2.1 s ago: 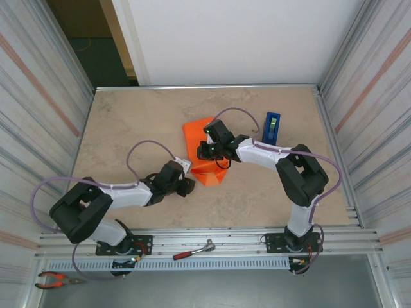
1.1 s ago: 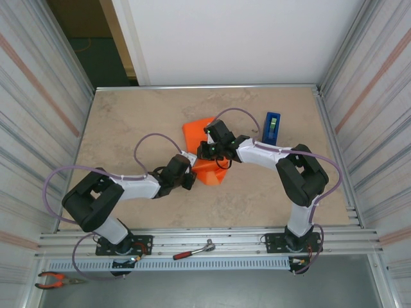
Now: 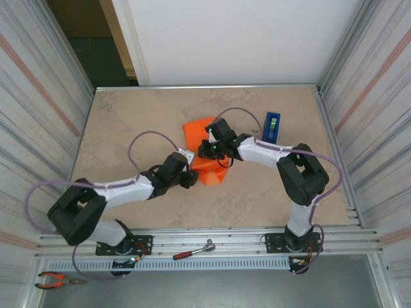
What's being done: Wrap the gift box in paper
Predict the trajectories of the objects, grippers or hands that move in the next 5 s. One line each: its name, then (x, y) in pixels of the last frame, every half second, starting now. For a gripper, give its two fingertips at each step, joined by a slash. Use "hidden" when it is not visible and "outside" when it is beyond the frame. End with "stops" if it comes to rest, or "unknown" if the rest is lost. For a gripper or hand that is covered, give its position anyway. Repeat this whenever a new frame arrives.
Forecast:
robot's left gripper: (186, 169)/(196, 173) (183, 152)/(194, 154) (187, 143)/(198, 146) (187, 142)/(198, 145) (187, 142)/(198, 145) (187, 142)/(198, 145) (199, 145)/(208, 148) (202, 155)/(211, 159) (199, 146)/(209, 150) (186, 167)/(196, 170) (196, 187)/(203, 190)
robot's right gripper: (200, 153)/(200, 153) (207, 138)/(210, 139) (219, 177)/(228, 178) (217, 180)/(224, 180) (217, 179)/(223, 179) (219, 180)/(223, 180) (221, 180)/(223, 180) (221, 180)/(222, 180) (221, 180)/(221, 180) (221, 177)/(221, 177) (221, 174)/(221, 174)

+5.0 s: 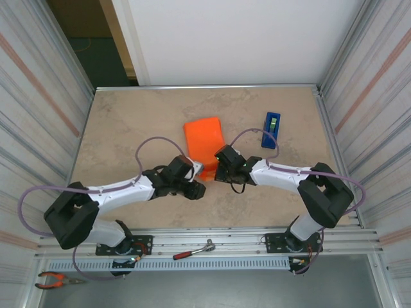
gift box in orange paper: (205, 146) (205, 144) (205, 143) (205, 143) (205, 144) (205, 143) (205, 142) (204, 140) (204, 137) stops
robot's left gripper: (196, 187)/(204, 191) (208, 191)/(213, 193) (212, 185)/(215, 186) (209, 175)/(212, 177) (205, 172)/(209, 173) (204, 171)/(208, 172) (194, 147)/(203, 151) (196, 151)/(204, 162) (201, 157)/(206, 171) (199, 152)/(205, 165) (198, 151)/(202, 159)
robot's right gripper: (221, 174)/(221, 174) (221, 173)/(221, 173) (220, 173)/(220, 173) (221, 168)/(226, 170) (226, 179)/(226, 179) (216, 174)/(216, 174) (218, 168)/(218, 168) (216, 165)/(216, 165) stops

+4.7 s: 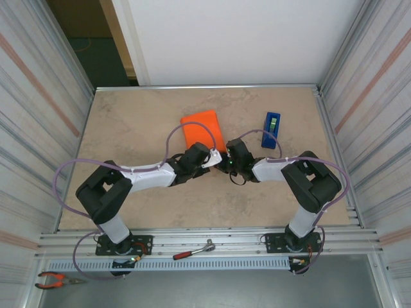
robot's left gripper: (199, 151)/(204, 163) (198, 151)/(202, 159) (198, 151)/(202, 159) (196, 149)/(201, 160) (192, 144)/(199, 160) (199, 145)/(203, 161) (198, 145)/(202, 162) (197, 148)/(201, 163) (197, 146)/(200, 157) (197, 148)/(199, 155) (197, 147)/(200, 154)
robot's right gripper: (215, 162)/(215, 162) (216, 162)/(216, 162) (215, 164)/(215, 164) (212, 161)/(212, 161) (212, 160)/(212, 160) (211, 158)/(211, 158) (212, 157)/(212, 157) (211, 156)/(211, 156) (211, 156)/(211, 156) (211, 157)/(211, 157) (226, 147)/(226, 147)

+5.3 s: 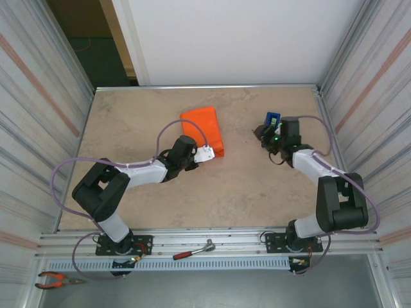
small piece of tape: hidden (272, 129) (272, 129) (272, 129) (272, 129) (272, 129) (272, 132) (272, 138) (272, 143) (267, 145) (262, 147)
robot's right gripper: (256, 131)/(261, 138) (276, 121)/(281, 129) (272, 127)/(275, 133) (272, 129)/(273, 132) (273, 131)/(273, 131) (272, 128)/(272, 128) (271, 133)/(271, 133) (271, 140)/(271, 140) (272, 143)/(272, 143) (270, 143)/(270, 143) (262, 147)/(262, 147)

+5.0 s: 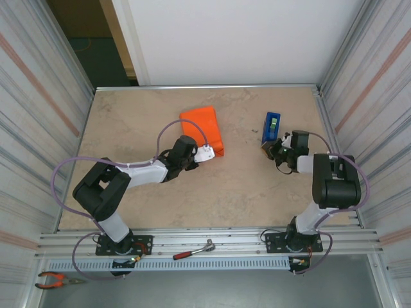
robot's right gripper: (261, 146)/(261, 146) (228, 150)/(228, 150) (214, 153)/(214, 153) (210, 153)/(210, 153) (208, 152)/(208, 152) stops

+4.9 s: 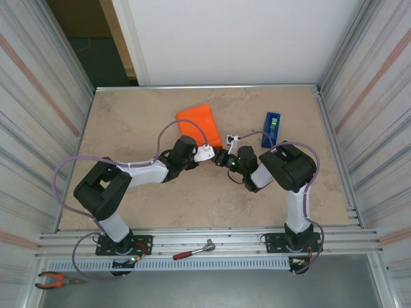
robot's right gripper: (208, 149)/(209, 149) (207, 149)/(209, 149) (207, 149)/(209, 149) (208, 149)/(210, 150) (208, 150)/(211, 150) (209, 149)/(212, 150) (208, 149)/(212, 150) (208, 149)/(212, 150) (219, 152)/(220, 153) (210, 150)/(210, 150) (209, 153)/(209, 153)

